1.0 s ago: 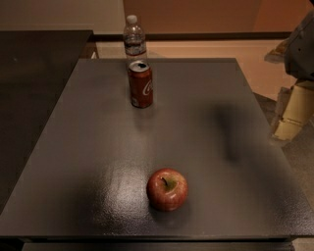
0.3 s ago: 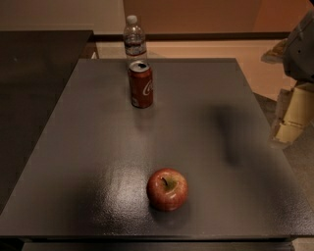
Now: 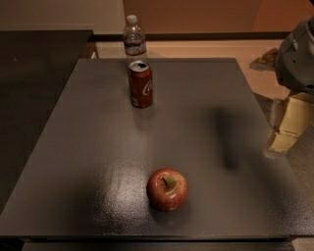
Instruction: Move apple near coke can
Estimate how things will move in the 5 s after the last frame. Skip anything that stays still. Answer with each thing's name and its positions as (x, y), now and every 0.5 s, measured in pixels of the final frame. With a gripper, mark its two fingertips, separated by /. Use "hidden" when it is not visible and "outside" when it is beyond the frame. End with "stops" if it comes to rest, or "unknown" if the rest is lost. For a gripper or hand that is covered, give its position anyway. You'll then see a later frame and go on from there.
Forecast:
red apple: (167, 190) (167, 190) (167, 190) (167, 190) (167, 190) (167, 185) (167, 171) (167, 150) (169, 117) (169, 103) (167, 97)
robot gripper: (270, 154)/(251, 66) (246, 179)/(223, 87) (215, 204)/(193, 107) (191, 220)/(170, 122) (180, 223)/(161, 134) (174, 215)/(158, 141) (170, 196)/(160, 140) (168, 172)/(163, 129) (168, 137)/(171, 99) (166, 121)/(171, 87) (164, 114)/(171, 83)

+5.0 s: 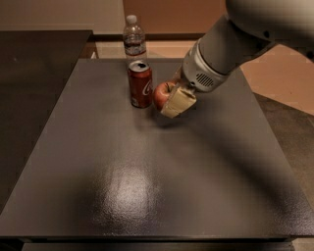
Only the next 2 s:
red apple: (167, 97) (166, 99) (166, 101) (166, 105) (166, 107)
robot gripper: (164, 114)/(171, 83) (162, 115)/(171, 85) (162, 117)/(170, 87) (162, 119)/(170, 90) (162, 121)/(170, 93)

